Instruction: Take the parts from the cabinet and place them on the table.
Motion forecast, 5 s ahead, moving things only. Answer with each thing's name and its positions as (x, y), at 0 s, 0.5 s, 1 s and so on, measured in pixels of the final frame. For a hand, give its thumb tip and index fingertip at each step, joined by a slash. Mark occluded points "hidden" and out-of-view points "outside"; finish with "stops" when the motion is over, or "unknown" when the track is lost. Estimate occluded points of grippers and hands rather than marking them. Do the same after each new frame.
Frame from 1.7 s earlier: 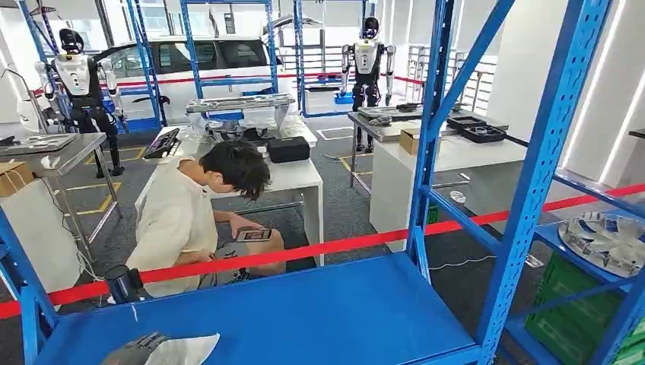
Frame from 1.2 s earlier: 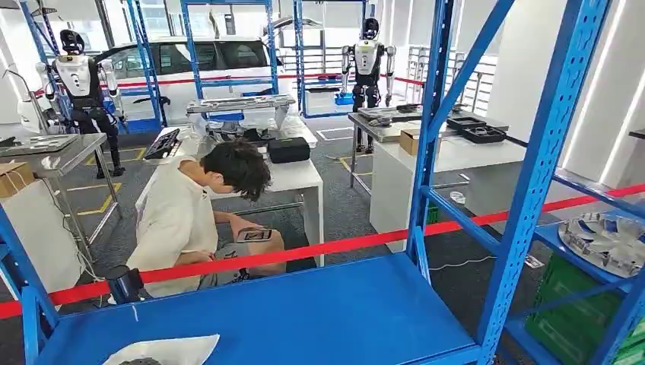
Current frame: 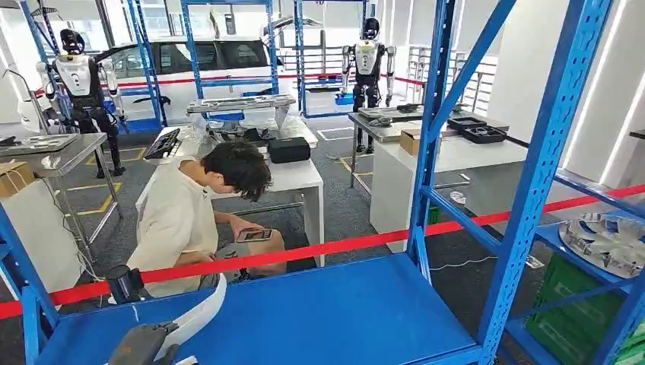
white curved plastic part: (182, 324) (209, 273) (220, 250) (223, 250) (224, 248) (223, 249) (220, 247) (222, 248) (220, 243) (222, 249) (224, 252)
left robot hand: (178, 344)/(178, 326) (206, 295)/(204, 279) (216, 275)/(214, 259) (218, 274)/(219, 259) (219, 272)/(221, 257) (221, 273)/(224, 258) (220, 271)/(224, 255) (223, 271)/(227, 255) (222, 266)/(226, 250) (223, 273)/(227, 257) (226, 274)/(230, 259)

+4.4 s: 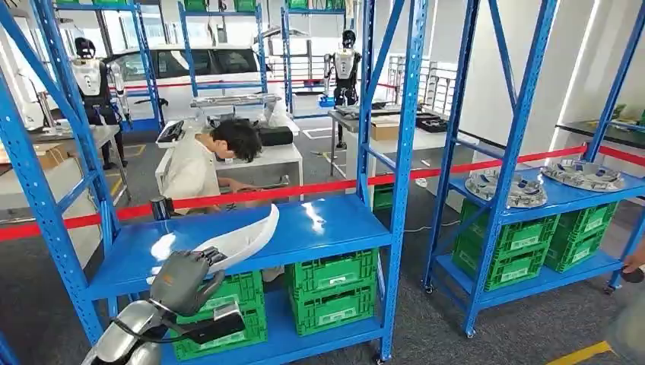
white curved plastic part: (222, 249) (224, 251) (226, 255) (228, 254) (230, 252) (232, 252) (232, 253) stops
left robot hand: (223, 272)/(227, 256) (226, 274)/(230, 258) (228, 277)/(231, 262) (230, 276)/(233, 261) (232, 275)/(235, 259) (233, 275)/(237, 259) (233, 276)/(237, 261) (234, 277)/(238, 262) (233, 275)/(237, 261) (236, 278)/(240, 263) (234, 281)/(238, 265)

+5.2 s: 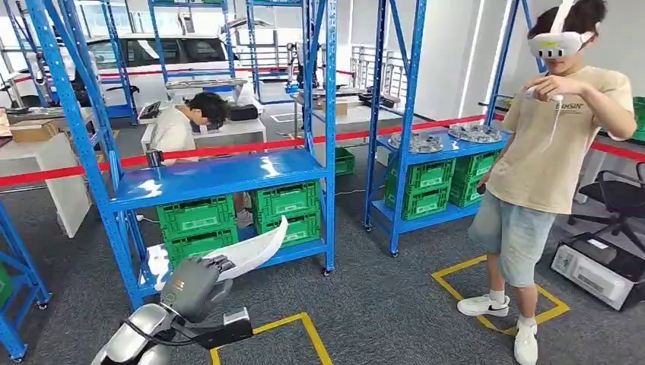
white curved plastic part: (231, 257) (238, 260) (239, 259) (244, 260) (243, 261) (246, 263) (249, 265) (247, 267) (235, 272) (233, 276) (232, 278)
left robot hand: (231, 280)/(235, 265) (237, 282)/(242, 267) (238, 282)/(242, 266) (242, 282)/(247, 267) (241, 284)/(245, 269) (243, 286)/(247, 270) (245, 287)/(248, 271) (243, 288)/(246, 273) (229, 293)/(234, 275) (227, 296)/(231, 278) (226, 298)/(230, 280)

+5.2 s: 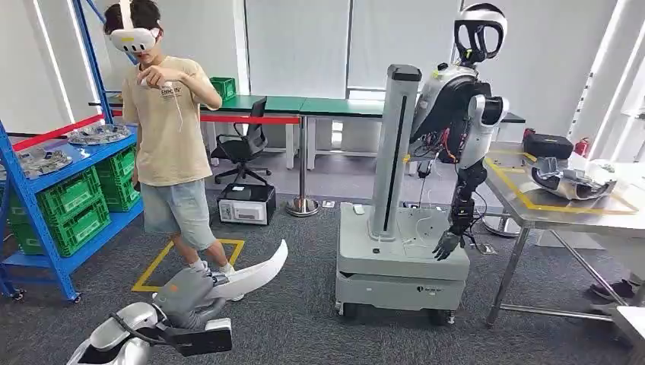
white curved plastic part: (230, 279) (233, 279) (232, 282) (231, 284) (232, 289) (231, 289) (230, 290) (229, 292) (232, 287) stops
left robot hand: (224, 298)/(229, 280) (227, 298)/(232, 279) (225, 301)/(230, 282) (224, 305)/(228, 285) (224, 310)/(228, 290) (223, 310)/(227, 290) (222, 309)/(226, 290) (222, 312)/(226, 292) (224, 308)/(229, 287) stops

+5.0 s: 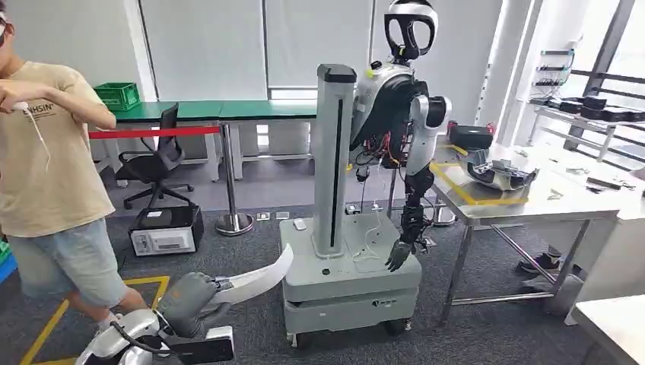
white curved plastic part: (236, 284) (235, 288) (235, 288) (239, 288) (239, 284) (238, 282) (239, 284) (247, 281) (255, 279) (262, 276) (265, 273)
left robot hand: (228, 305)/(233, 285) (228, 309)/(232, 290) (228, 308)/(232, 289) (231, 307)/(235, 288) (231, 303)/(236, 285) (231, 302)/(235, 283) (231, 303)/(235, 285) (238, 300)/(242, 282) (244, 297)/(250, 279) (250, 294)/(256, 276) (252, 292)/(258, 274)

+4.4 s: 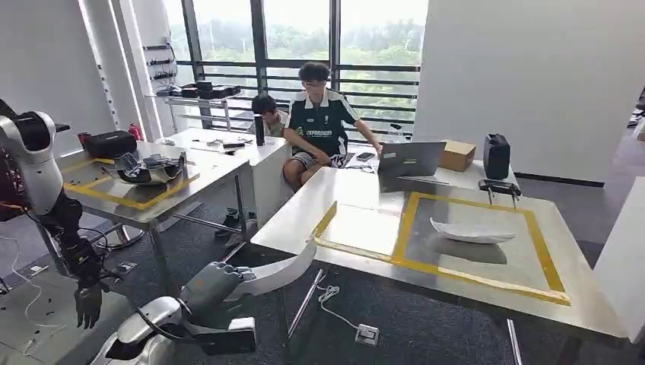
white curved plastic part: (261, 276) (264, 274) (268, 271) (269, 271) (271, 273) (275, 274) (280, 275) (279, 277) (268, 276) (246, 278) (229, 283)
left robot hand: (250, 294)/(256, 276) (252, 293)/(257, 274) (253, 291)/(259, 272) (255, 289)/(261, 270) (257, 290)/(264, 271) (261, 291)/(267, 272) (265, 293)/(272, 273) (264, 294)/(270, 275) (254, 293)/(260, 275) (234, 295)/(241, 277) (218, 300)/(226, 282)

